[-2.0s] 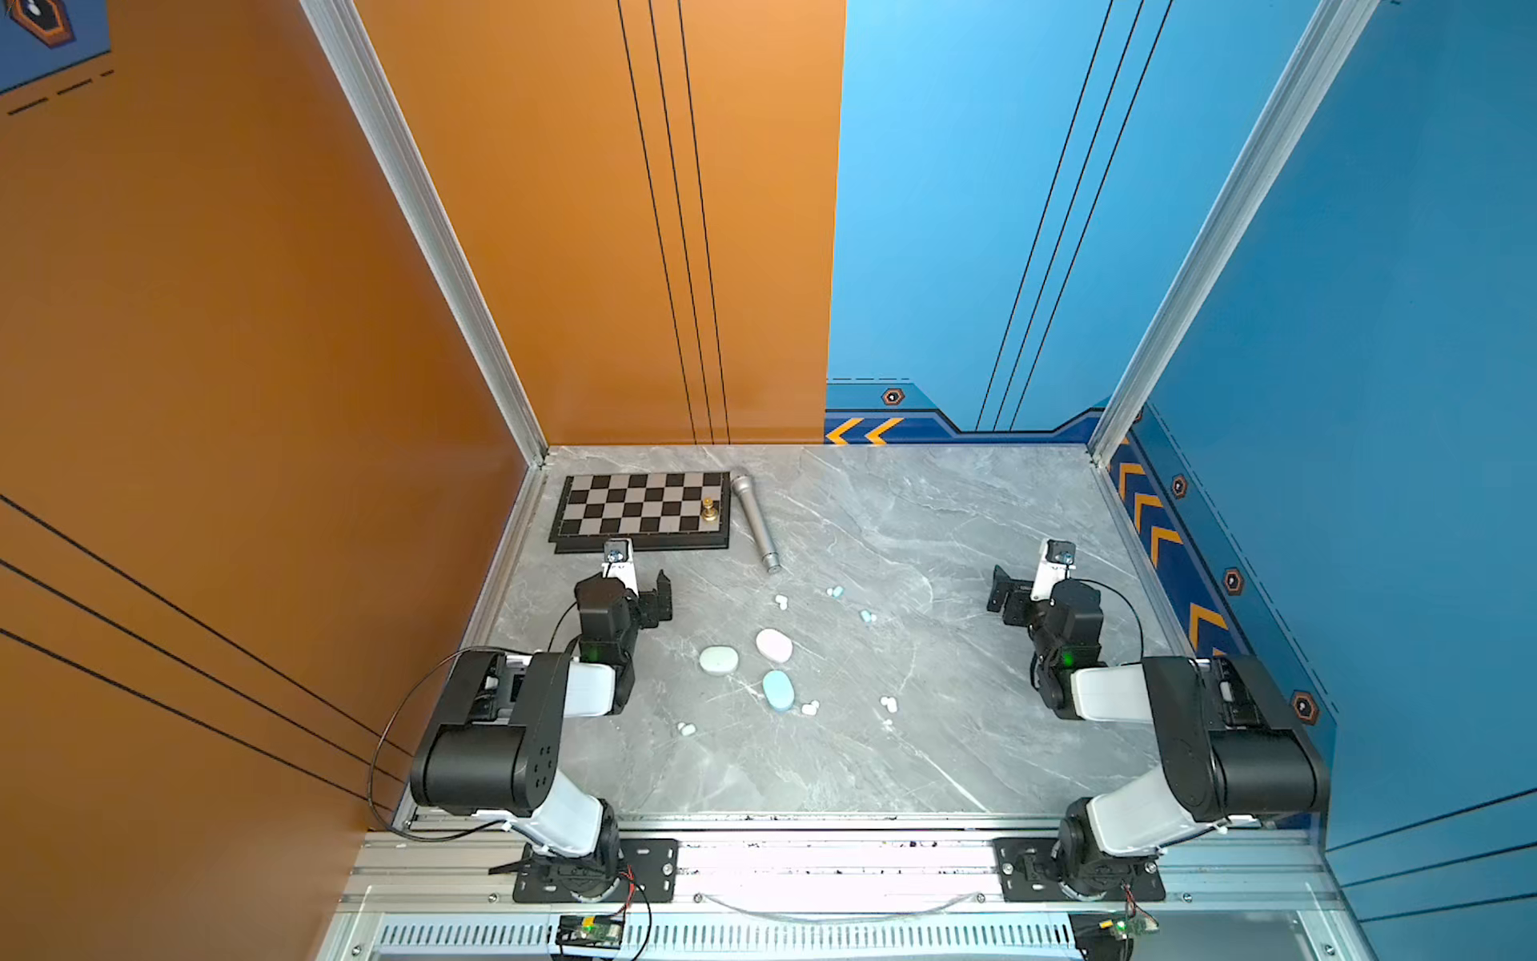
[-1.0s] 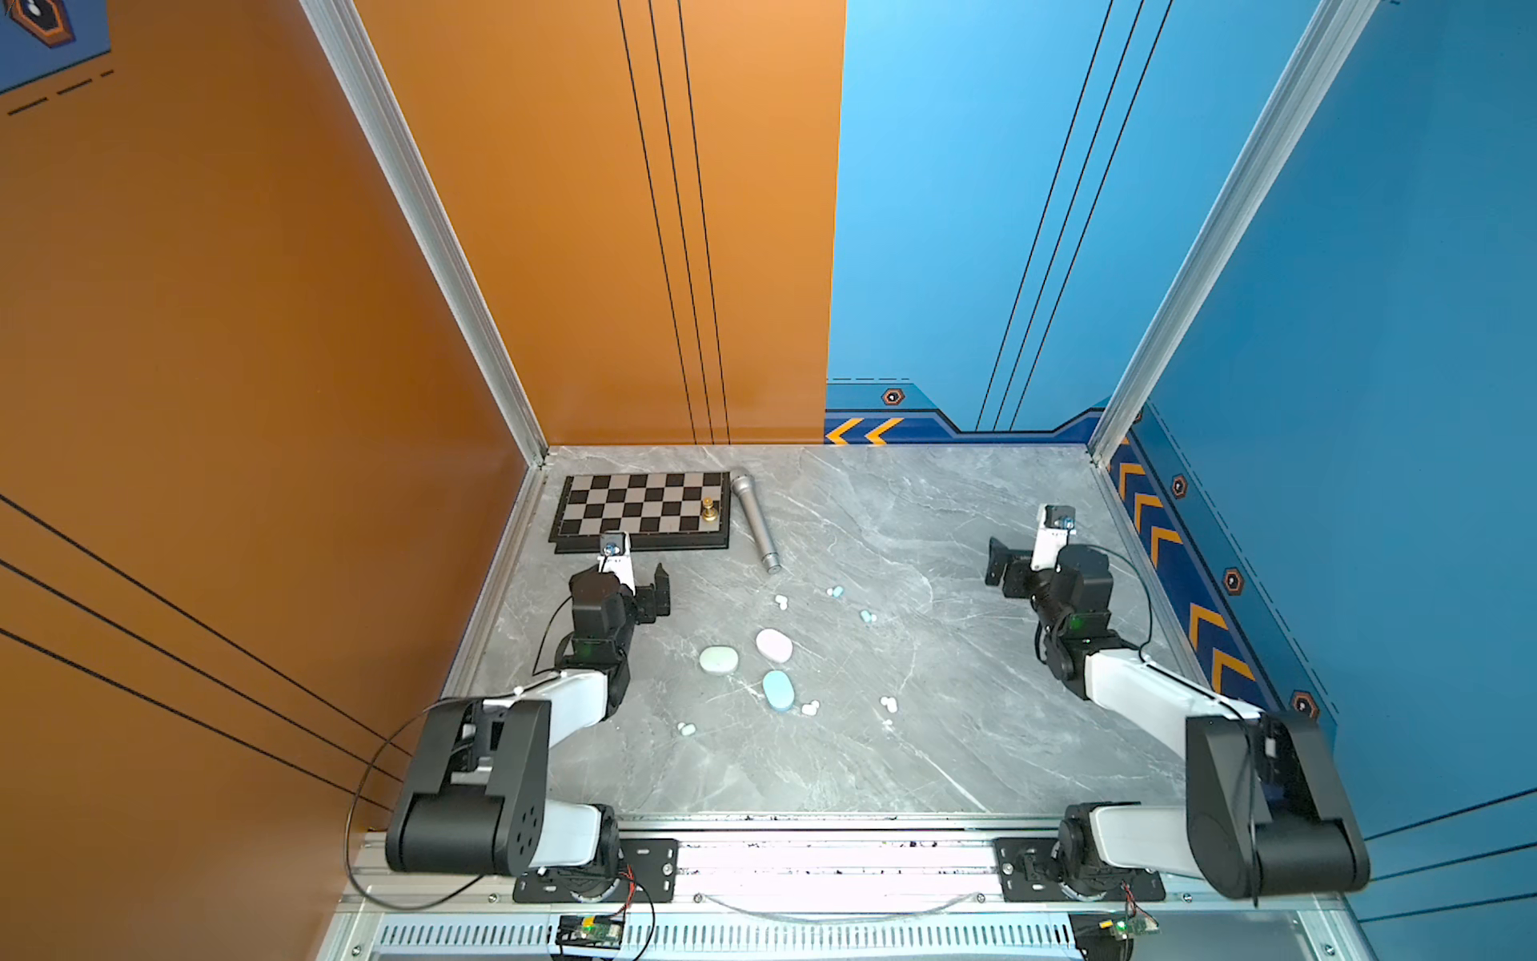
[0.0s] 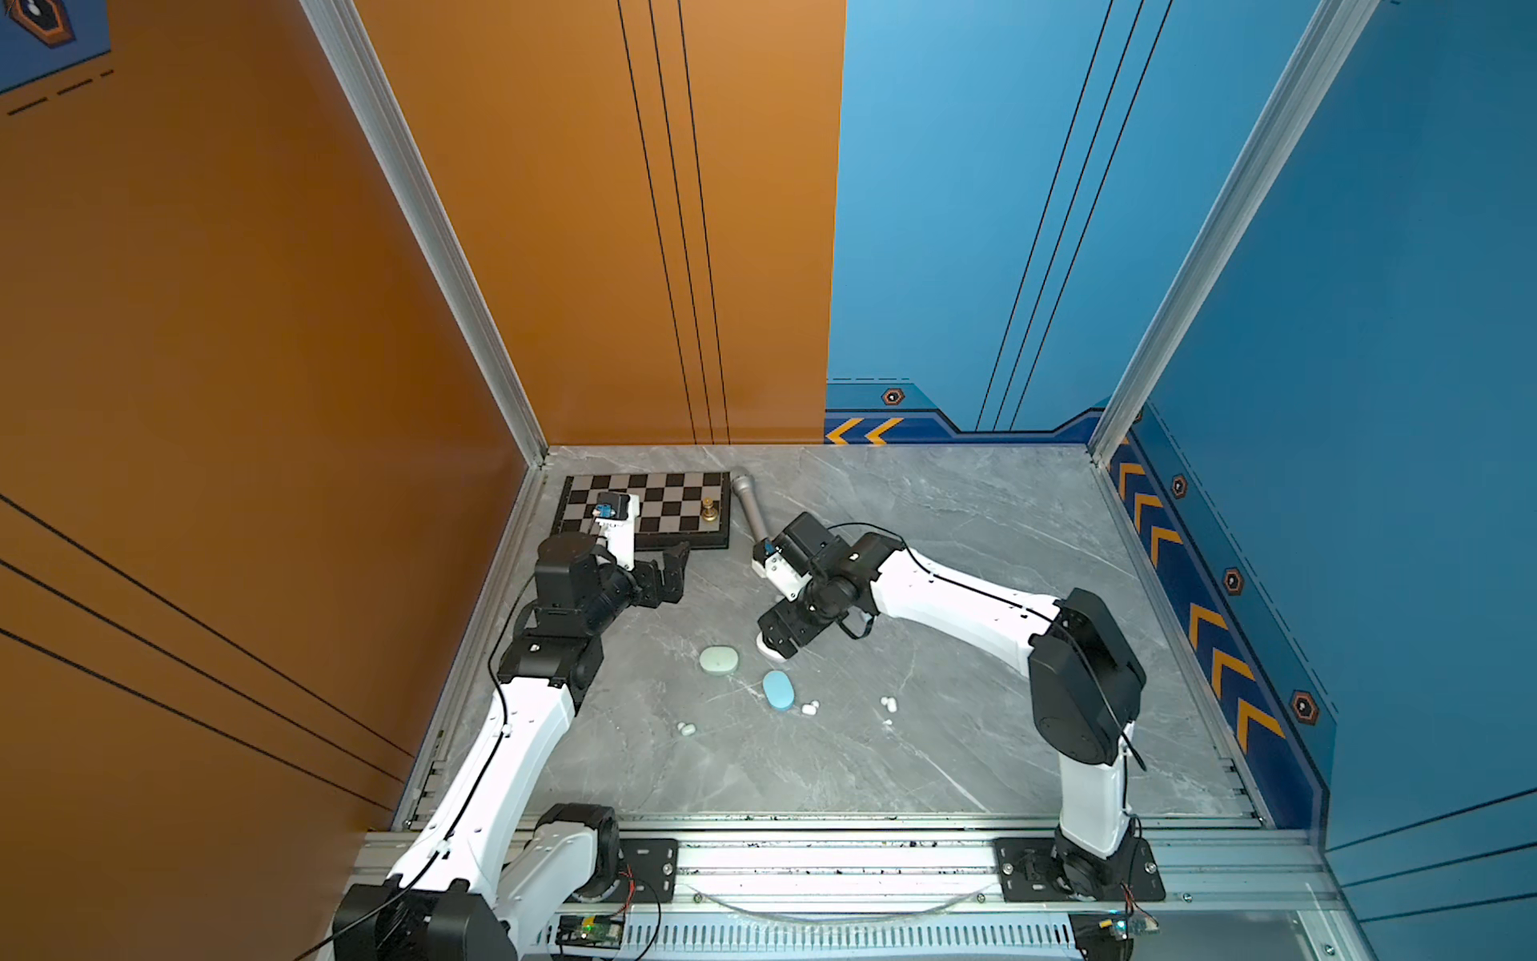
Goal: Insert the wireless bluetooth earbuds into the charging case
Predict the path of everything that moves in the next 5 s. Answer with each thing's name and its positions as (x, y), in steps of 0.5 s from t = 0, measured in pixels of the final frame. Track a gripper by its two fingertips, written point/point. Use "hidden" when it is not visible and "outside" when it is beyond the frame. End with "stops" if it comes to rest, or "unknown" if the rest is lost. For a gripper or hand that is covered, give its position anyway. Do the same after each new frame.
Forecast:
white charging case: (773, 644) (773, 644) (773, 644) (783, 617) (807, 550) (831, 483) (823, 469) (823, 468) (817, 481) (792, 514) (800, 569)
robot's left gripper: (626, 538)/(685, 547) (638, 549)/(697, 565) (639, 552)/(698, 568) (644, 552)/(700, 568) (708, 514)/(761, 532) (784, 486)/(831, 499) (807, 468)/(839, 476) (821, 462)/(834, 465) (820, 471)/(833, 475) (781, 511)/(790, 513) (790, 565)/(796, 564)
robot's right gripper: (769, 641)/(809, 608) (762, 656)/(795, 623) (758, 656)/(782, 634) (766, 641)/(783, 629) (844, 492)/(858, 506) (828, 470)/(837, 489) (822, 452)/(827, 472) (824, 452)/(828, 472) (838, 439)/(847, 474) (870, 561)/(891, 533) (830, 603)/(837, 558)

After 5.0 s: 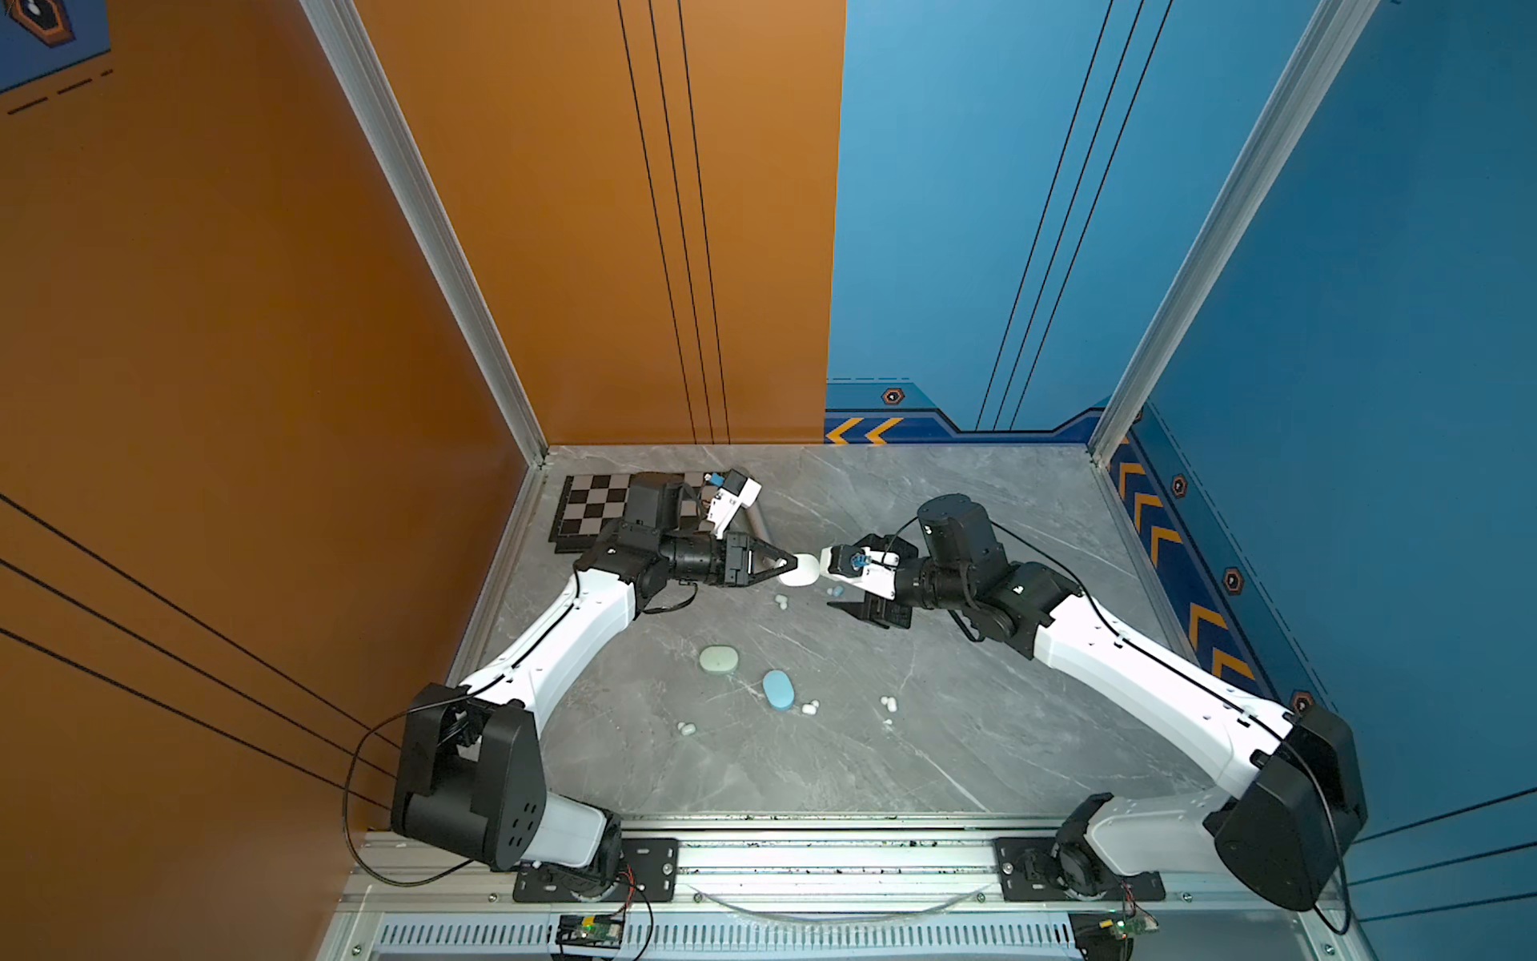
white charging case: (800, 569) (804, 589) (809, 584) (818, 579) (827, 576) (832, 576) (829, 582) (831, 584) (831, 586) (853, 629) (829, 644)
robot's left gripper: (790, 565)/(796, 564) (798, 583)/(804, 581) (801, 587)/(807, 585) (795, 576)/(808, 574) (756, 551)/(783, 574) (811, 576)/(828, 615) (820, 571)/(831, 603) (827, 582)/(834, 607) (825, 586)/(832, 607) (830, 594)/(830, 595) (789, 544)/(814, 575)
robot's right gripper: (830, 603)/(837, 558) (814, 607)/(817, 565) (807, 606)/(809, 577) (810, 603)/(813, 574) (840, 579)/(847, 557) (837, 590)/(840, 571) (837, 602)/(838, 583) (835, 601)/(836, 581) (837, 602)/(838, 583) (838, 602)/(842, 575) (854, 594)/(867, 573)

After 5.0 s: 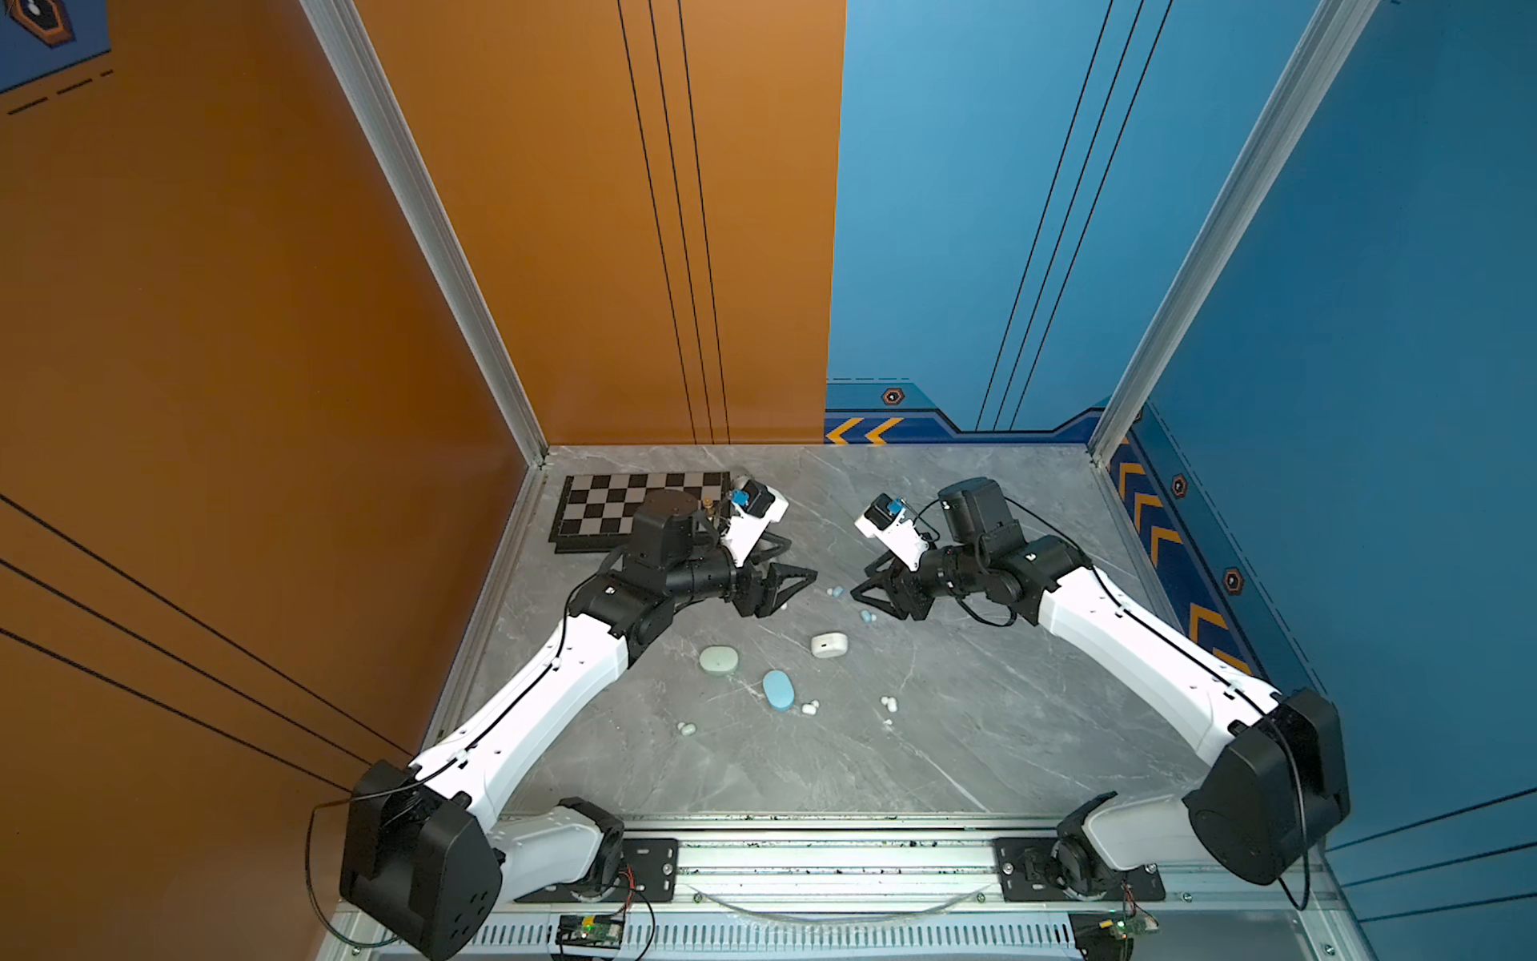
white charging case: (829, 644) (831, 639) (821, 651) (821, 651) hidden hidden (850, 560) (843, 481) (838, 436) stops
robot's left gripper: (790, 545)/(814, 575) (724, 498)/(768, 520) (727, 511)/(766, 537) (727, 535)/(766, 565) (724, 550)/(763, 582) (722, 551)/(761, 581) (727, 531)/(771, 551) (792, 482)/(838, 504) (812, 440)/(853, 456) (821, 437)/(848, 448) (835, 429)/(849, 436)
robot's right gripper: (854, 594)/(867, 573) (844, 598)/(864, 579) (840, 622)/(862, 600) (826, 649)/(847, 620) (807, 673)/(821, 638) (813, 663)/(821, 644) (832, 564)/(850, 563) (836, 442)/(845, 458) (837, 416)/(840, 434) stops

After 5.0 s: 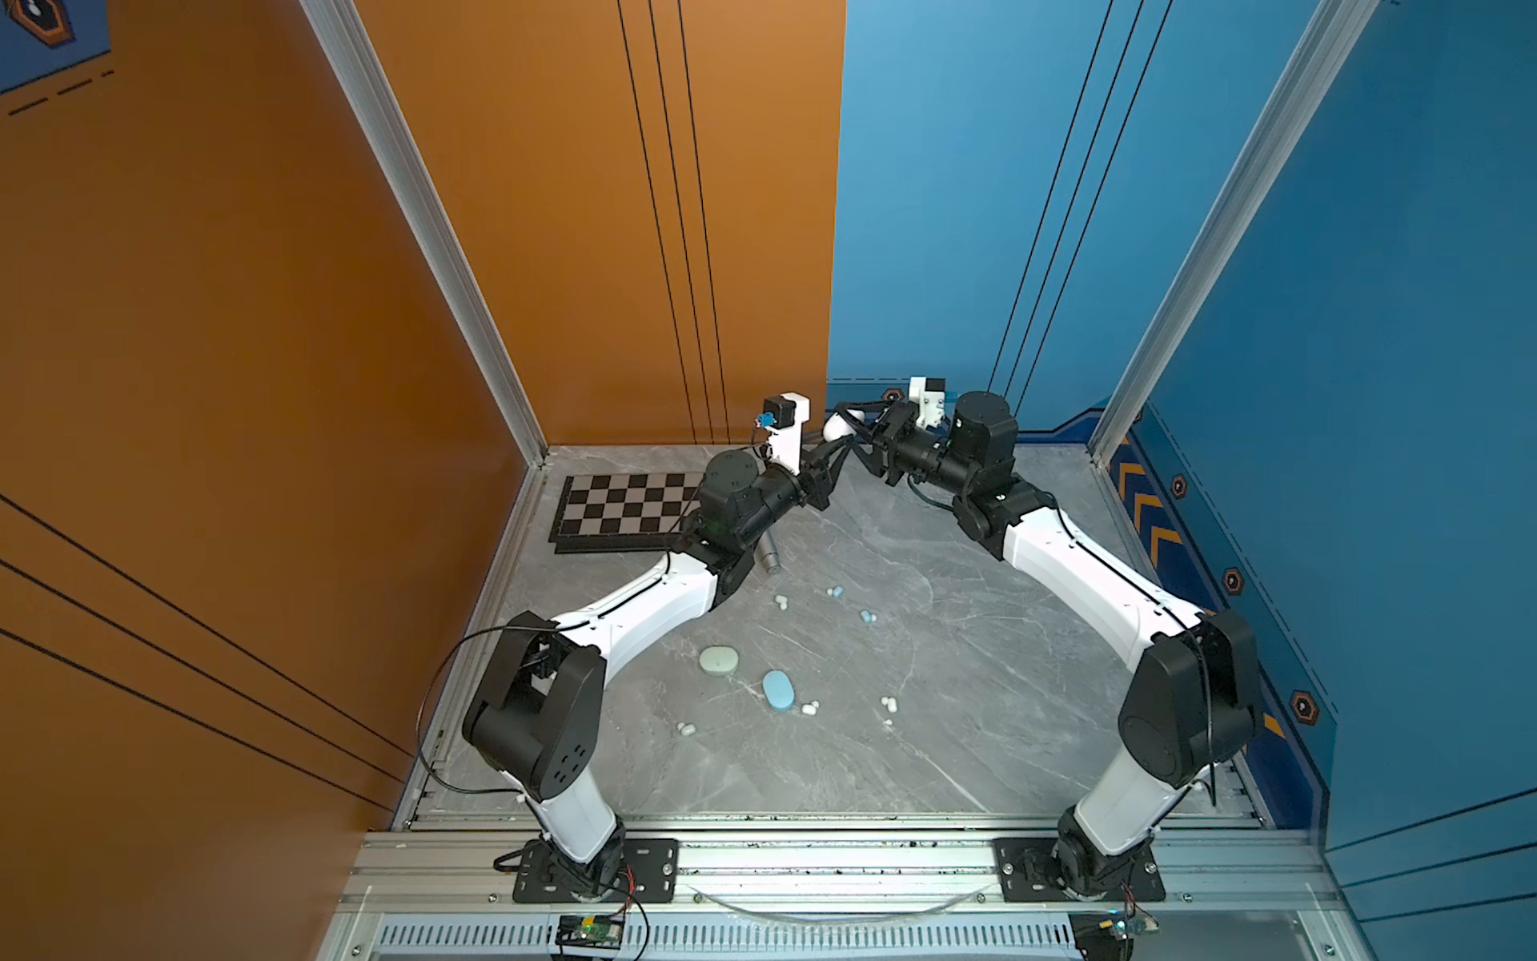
white charging case: (838, 428) (826, 428) (802, 512) (797, 599) (795, 622) (797, 625) (799, 627) (805, 606) stops
robot's left gripper: (834, 429)/(850, 436) (819, 433)/(833, 438) (795, 522)/(803, 522) (788, 630)/(794, 624) (793, 642)/(799, 637) (794, 642)/(801, 638) (791, 630)/(805, 627) (757, 602)/(778, 631) (789, 597)/(802, 632) (801, 607)/(805, 622) (804, 595)/(813, 633)
robot's right gripper: (838, 409)/(840, 427) (854, 417)/(859, 447) (856, 582)/(877, 547) (840, 639)/(842, 591) (813, 654)/(813, 610) (807, 647)/(807, 618) (805, 648)/(806, 620) (812, 626)/(815, 600) stops

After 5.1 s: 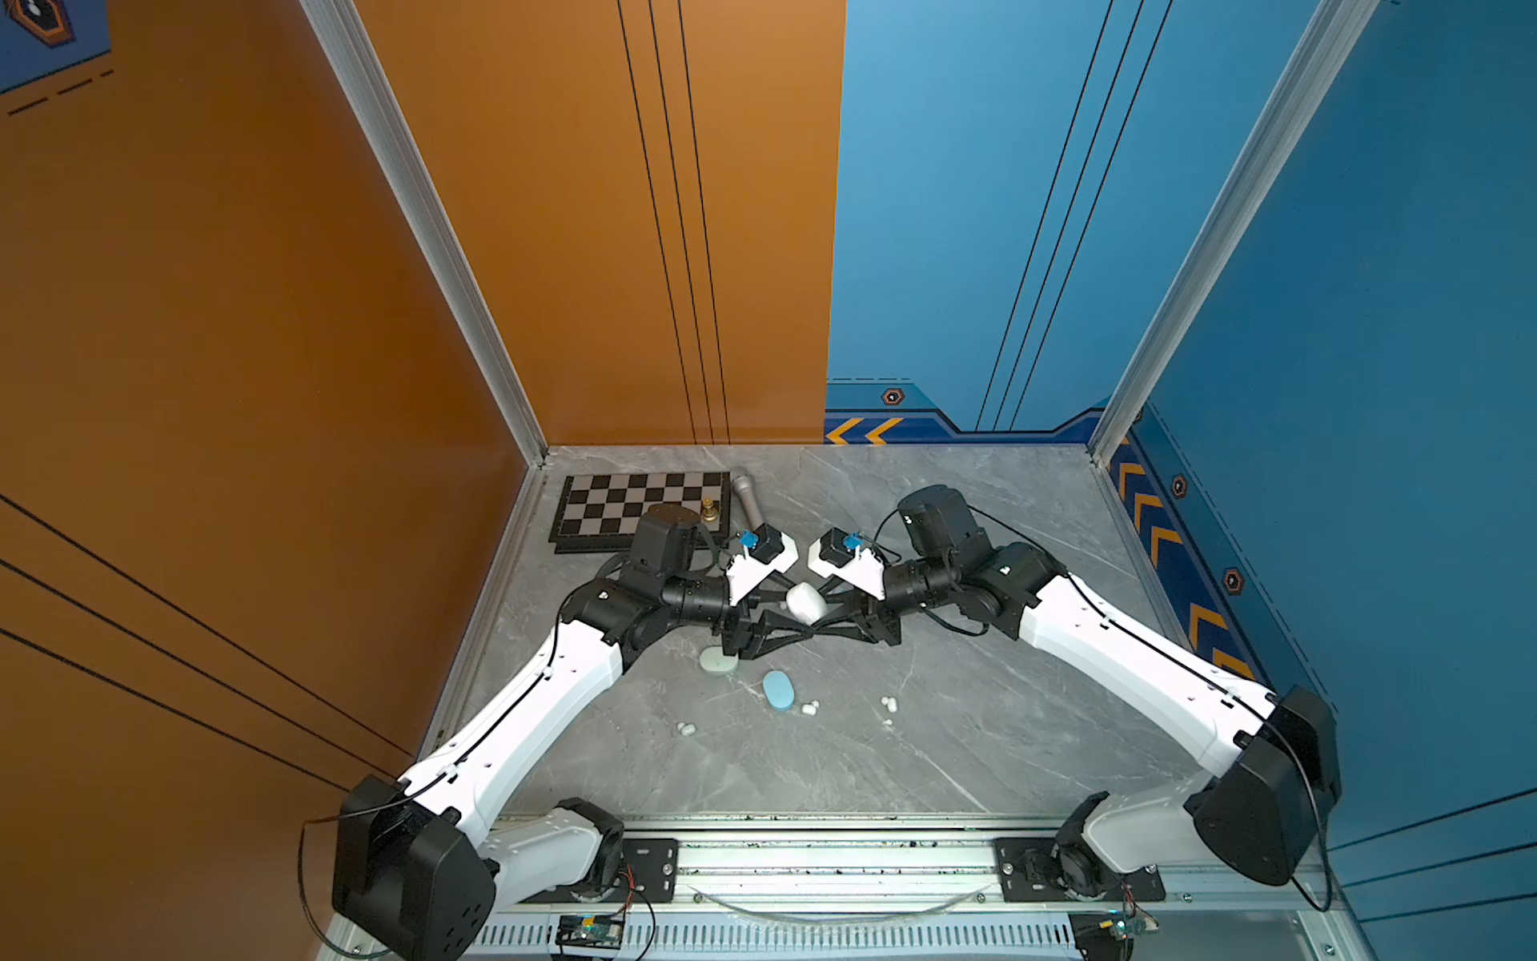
white charging case: (804, 603) (807, 605) (807, 603) (804, 605) (804, 604) (804, 597) (807, 590) (810, 584) stops
robot's left gripper: (803, 595)/(812, 633) (805, 589)/(812, 624) (804, 595)/(810, 631) (805, 601)/(809, 626) (805, 600)/(810, 626) (805, 595)/(810, 621) (805, 595)/(810, 620) (806, 583)/(812, 606) (809, 576)/(816, 597) (792, 537)/(808, 572) (818, 546)/(826, 577)
robot's right gripper: (813, 627)/(815, 602) (815, 631)/(817, 606) (814, 627)/(816, 602) (813, 632)/(813, 607) (813, 628)/(817, 593) (816, 619)/(823, 584) (817, 583)/(827, 550) (824, 580)/(830, 561) stops

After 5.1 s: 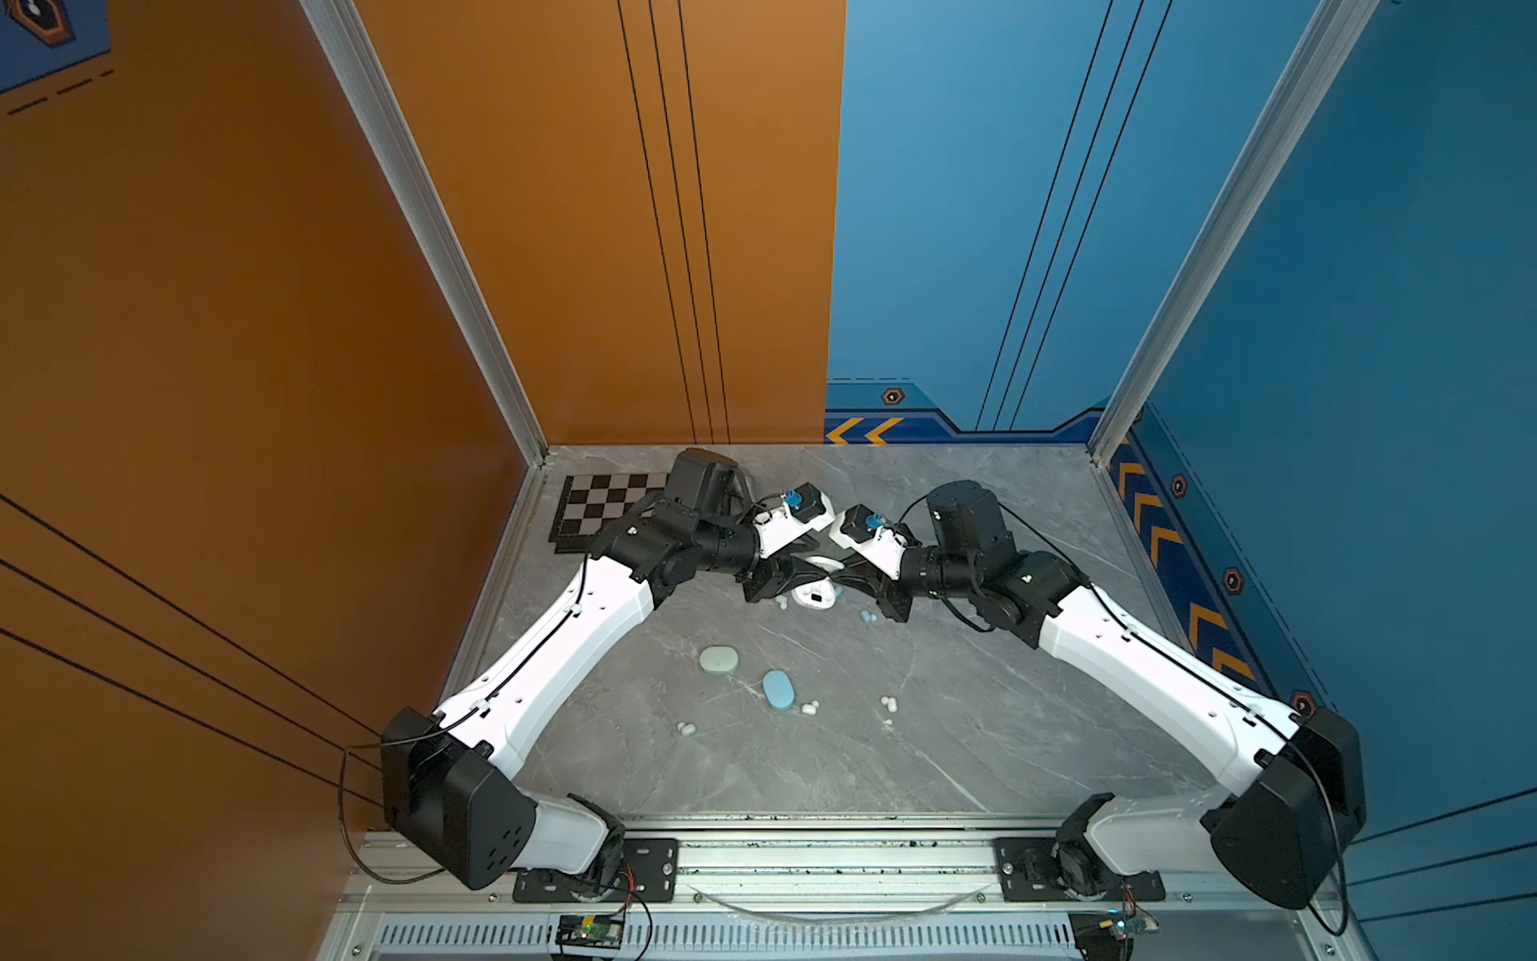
white charging case: (816, 584) (813, 577) (809, 569) (807, 564) (805, 558) (802, 553) (802, 554) (804, 557) (810, 562) stops
white earbud: (889, 704) (889, 704) (889, 704) hidden hidden hidden (898, 670) stops
robot's left gripper: (818, 548)/(826, 575) (821, 558)/(822, 564) (806, 546)/(808, 551) (793, 530)/(797, 534) (793, 533)/(797, 537) (793, 533)/(797, 537) (795, 534)/(798, 538) (796, 536)/(799, 540) (803, 541)/(807, 545) stops
robot's right gripper: (833, 575)/(834, 570) (834, 576)/(838, 567) (889, 552)/(898, 545) (895, 693)/(913, 690) (890, 725)/(912, 718) (912, 691)/(932, 686) (918, 650)/(940, 650) (893, 668)/(915, 671) stops

